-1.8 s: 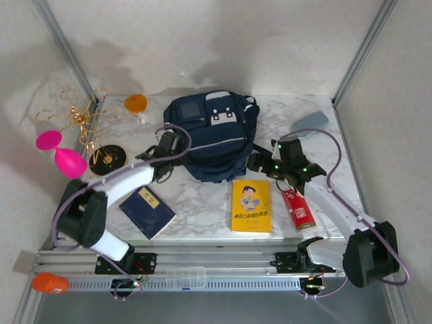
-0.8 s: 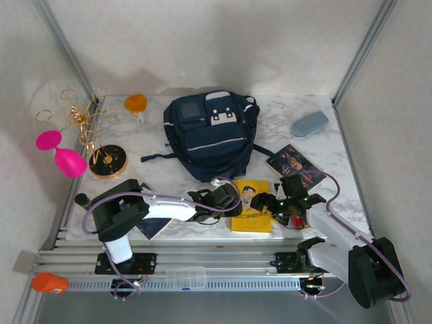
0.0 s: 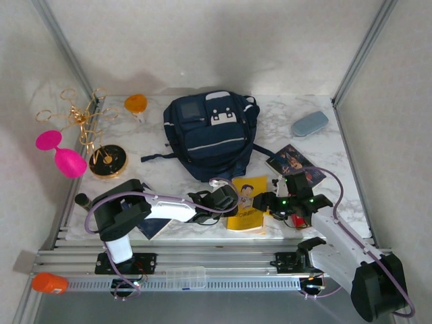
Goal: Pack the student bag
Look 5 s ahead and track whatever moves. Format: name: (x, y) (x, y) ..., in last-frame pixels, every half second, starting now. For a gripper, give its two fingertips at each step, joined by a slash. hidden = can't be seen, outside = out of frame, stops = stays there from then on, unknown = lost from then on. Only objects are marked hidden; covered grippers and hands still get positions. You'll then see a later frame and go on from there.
yellow cartoon book: (248, 205) (247, 203) (243, 189) (237, 170) (234, 164) (238, 160) (241, 158) (258, 153) (283, 147) (280, 150) (275, 154)
left gripper: (236, 205)/(236, 214) (238, 205)/(238, 213) (237, 192)/(236, 200) (235, 175)/(232, 182) (231, 169)/(229, 176) (234, 165)/(232, 172) (236, 163)/(234, 170) (232, 161)/(229, 168) (224, 159)/(220, 167) (228, 159)/(225, 165) (228, 148)/(225, 153)
right gripper: (252, 200)/(264, 213) (257, 202)/(266, 213) (256, 192)/(263, 202) (252, 178)/(258, 186) (251, 174)/(257, 181) (247, 175)/(253, 182) (249, 174)/(254, 180) (261, 169)/(265, 174) (277, 161)/(280, 166) (276, 163)/(278, 168) (271, 166)/(274, 171)

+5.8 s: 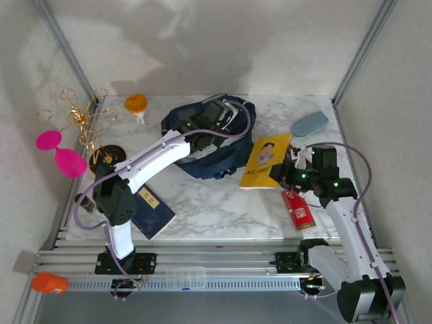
navy backpack: (209, 137) (210, 147) (211, 148) stops
yellow cartoon book: (265, 162) (255, 171) (232, 173) (218, 151) (217, 147) (217, 143) (216, 136) hidden hidden hidden hidden
left gripper: (228, 130)/(226, 134) (232, 133)/(229, 137) (230, 132)/(228, 136) (228, 133)/(226, 137) (228, 132)/(226, 136) (229, 133)/(227, 137) (225, 140)/(222, 146) (216, 156)/(213, 168) (195, 170)/(192, 184) (165, 186)/(169, 196) (143, 196)/(146, 201)
right gripper: (265, 171)/(268, 176) (258, 182)/(261, 186) (236, 180)/(239, 184) (222, 156)/(225, 161) (225, 161)/(227, 168) (228, 167)/(228, 175) (232, 159)/(232, 167) (248, 165)/(249, 174) (222, 183)/(223, 193) (195, 193)/(197, 202) (188, 190)/(190, 200)

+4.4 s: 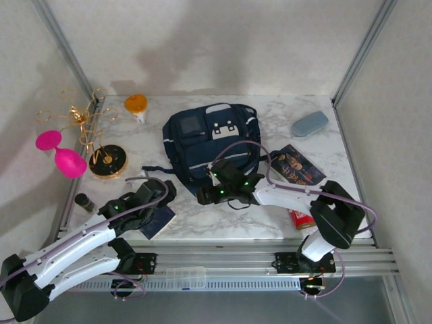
navy book with yellow label: (148, 211) (148, 211) (148, 211) (164, 207) (169, 205) (168, 205) (167, 205) (166, 205) (166, 204) (167, 190) (167, 170)
left gripper: (171, 184)/(175, 194) (149, 193)/(152, 200) (142, 197)/(145, 202) (160, 182)/(163, 187) (162, 183)/(166, 188) (160, 197)/(163, 202) (159, 199)/(162, 205) (160, 199)/(162, 205) (160, 199)/(163, 205) (157, 178)/(162, 185) (154, 149)/(161, 159)
right gripper: (197, 194)/(199, 203) (190, 191)/(192, 201) (189, 189)/(191, 199) (185, 193)/(187, 203) (176, 199)/(179, 209) (170, 199)/(173, 209) (168, 198)/(171, 208) (170, 196)/(174, 207) (171, 194)/(176, 206) (173, 183)/(177, 193) (175, 170)/(178, 176)

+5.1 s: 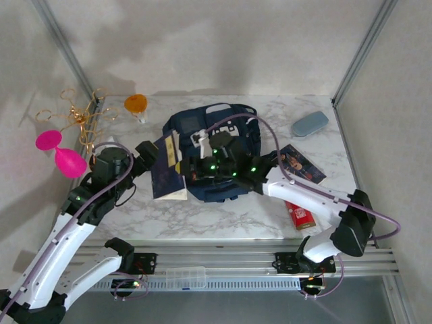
navy book with yellow label: (167, 165) (205, 145) (211, 146) (214, 142) (221, 138) (228, 137) (235, 136) (248, 137) (279, 147) (288, 156) (287, 155)
left gripper: (153, 142)/(161, 153) (180, 148)/(183, 159) (205, 153)/(201, 163) (206, 152)/(204, 156) (213, 148)/(210, 153) (220, 147)/(217, 152) (224, 147)/(221, 153) (230, 152)/(227, 161) (241, 176)/(238, 188) (240, 185)/(234, 197) (242, 178)/(236, 189)
right gripper: (175, 167)/(178, 171) (215, 144)/(218, 148) (223, 146)/(225, 150) (229, 148)/(235, 156) (228, 150)/(244, 163) (233, 152)/(247, 164) (240, 150)/(247, 158) (251, 150)/(254, 155) (277, 157)/(280, 162) (285, 165)/(288, 169) (284, 165)/(288, 169)

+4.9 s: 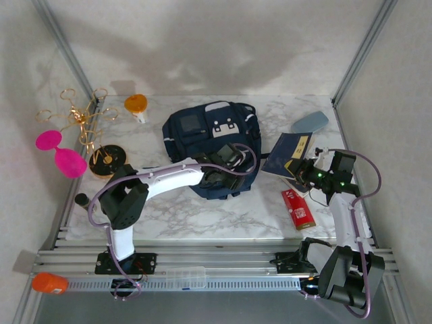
navy book with yellow label: (287, 155) (287, 155) (287, 156) (283, 159) (276, 167) (268, 175) (262, 174) (262, 173) (264, 173) (263, 176) (242, 178)
left gripper: (242, 180)/(236, 190) (243, 173)/(236, 184) (241, 173)/(234, 182) (238, 175)/(233, 181) (237, 173)/(233, 179) (236, 172)/(232, 177) (238, 173)/(234, 178) (244, 171)/(237, 180) (242, 171)/(237, 178) (239, 158)/(235, 163) (233, 136)/(230, 140)
right gripper: (284, 165)/(288, 169) (284, 165)/(288, 169) (284, 165)/(287, 169) (281, 169)/(284, 173) (275, 177)/(278, 181) (269, 186)/(271, 190) (264, 185)/(266, 189) (263, 185)/(266, 189) (264, 185)/(267, 189) (264, 188)/(267, 192) (244, 188)/(247, 192)

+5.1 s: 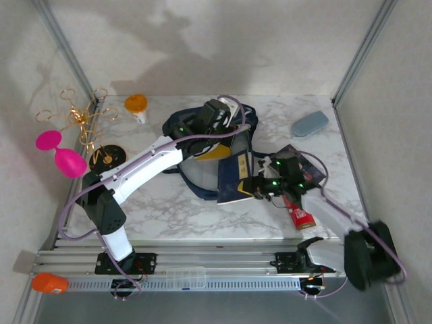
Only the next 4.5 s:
navy book with yellow label: (236, 178) (214, 146) (213, 150) (212, 141) hidden hidden hidden hidden hidden hidden
left gripper: (232, 131)/(229, 135) (225, 128)/(223, 132) (226, 131)/(223, 135) (226, 131)/(223, 135) (228, 150)/(224, 158) (231, 175)/(225, 187) (259, 168)/(254, 182) (278, 167)/(274, 178) (289, 169)/(286, 177) (284, 167)/(281, 175)
right gripper: (238, 187)/(240, 191) (214, 152)/(217, 156) (221, 163)/(225, 173) (215, 162)/(216, 170) (243, 164)/(244, 172) (280, 166)/(280, 176) (298, 161)/(302, 173) (303, 167)/(310, 183) (306, 176)/(314, 194) (306, 177)/(314, 193)

